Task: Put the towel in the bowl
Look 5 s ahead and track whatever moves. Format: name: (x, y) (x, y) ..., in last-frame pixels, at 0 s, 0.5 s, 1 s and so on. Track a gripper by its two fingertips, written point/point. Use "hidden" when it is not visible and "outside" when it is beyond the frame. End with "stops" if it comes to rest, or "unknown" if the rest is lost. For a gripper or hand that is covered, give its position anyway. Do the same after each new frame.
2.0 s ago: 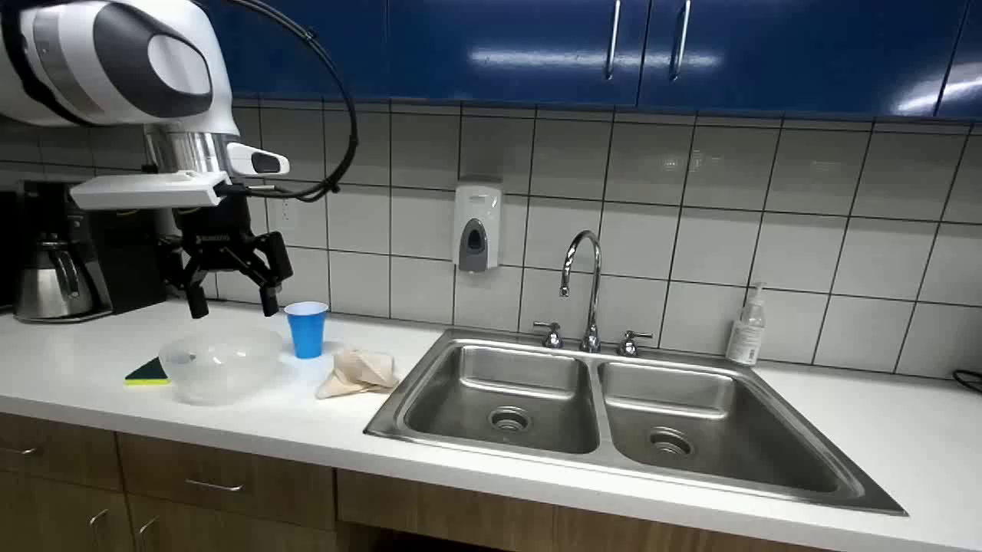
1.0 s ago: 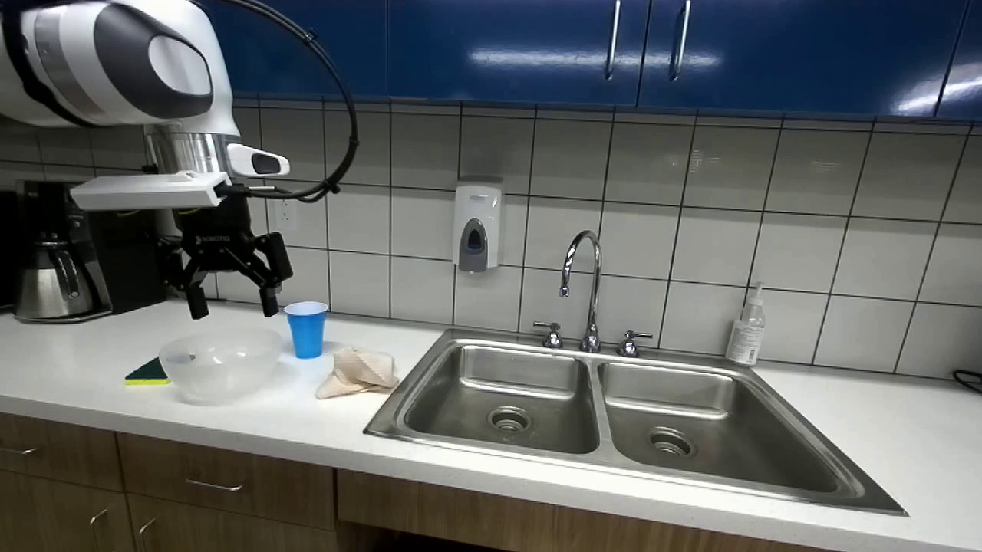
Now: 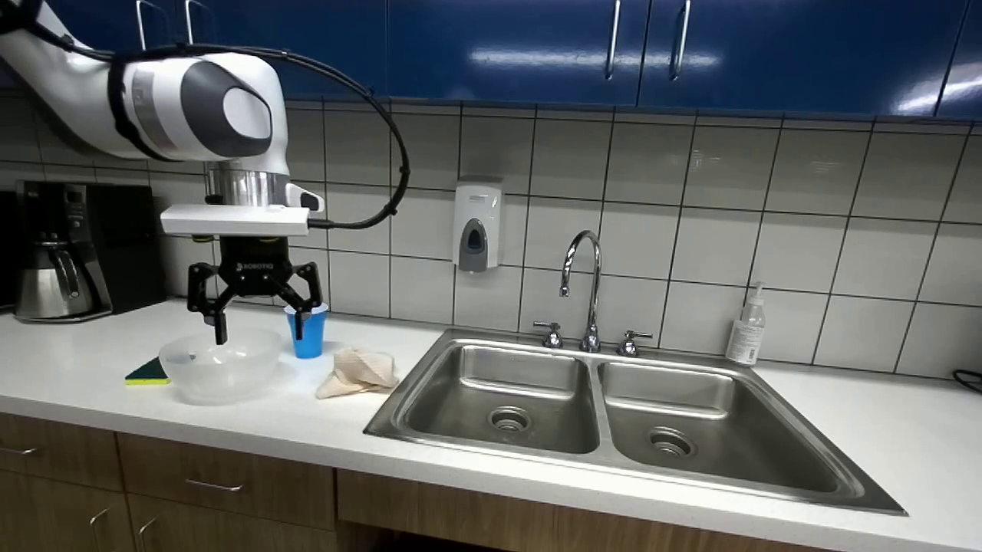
gripper: (298, 338)/(225, 343) (321, 334)/(256, 339) (347, 340)/(292, 345) (375, 348)/(327, 352) (379, 344)/(334, 348) (378, 365)/(333, 367) (380, 376)/(336, 378) (372, 380)/(346, 381) (363, 380)/(361, 380) (360, 369)/(359, 369) (355, 337)/(354, 337)

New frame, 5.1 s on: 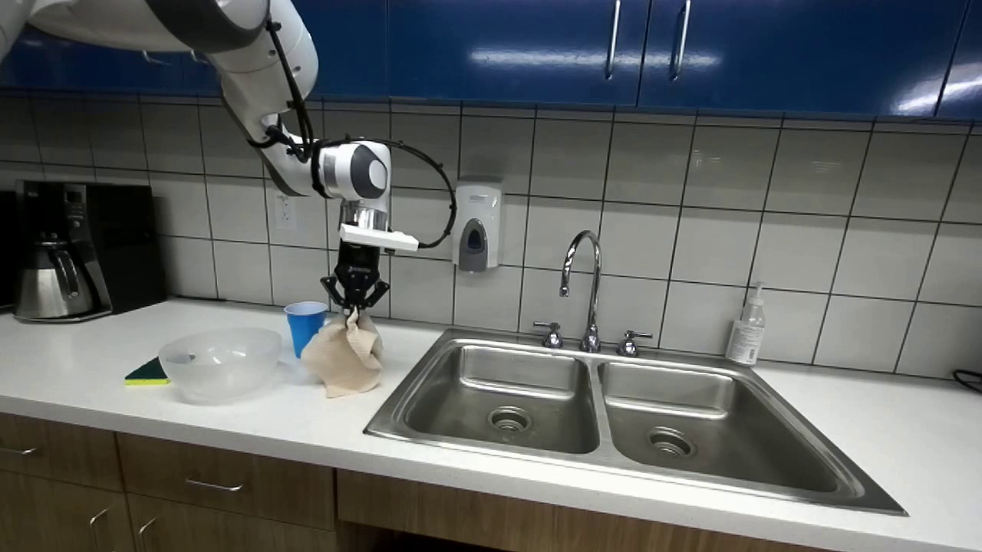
beige towel: (345, 354) (329, 334) (311, 305) (285, 296) (259, 287) (234, 280) (215, 294) (204, 317) (193, 339) (189, 349) (190, 350)
gripper: (353, 330)/(351, 330) (341, 301)/(339, 301) (323, 271)/(321, 271) (298, 245)/(296, 245) (271, 233)/(269, 233) (249, 240)/(246, 240) (231, 256)/(229, 256) (218, 284)/(216, 285) (213, 315)/(211, 315) (206, 335)/(204, 336) (209, 347)/(196, 349)

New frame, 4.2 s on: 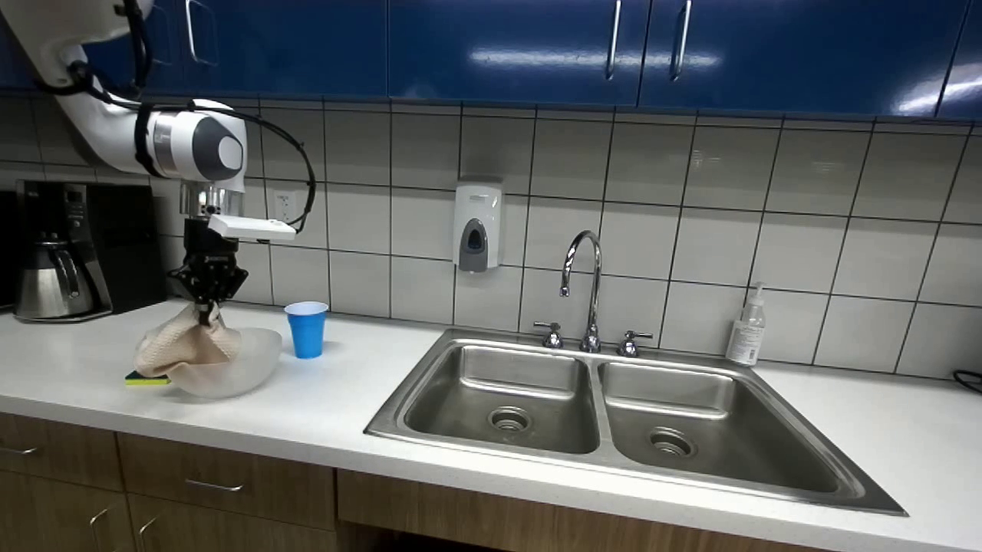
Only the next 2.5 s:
beige towel: (189, 348) (190, 349) (191, 350) (192, 351) (194, 352) (219, 358)
gripper: (210, 324)/(208, 325) (205, 341)/(203, 342) (215, 346)/(192, 350) (229, 334)/(185, 341) (238, 320)/(192, 327) (264, 320)/(209, 325)

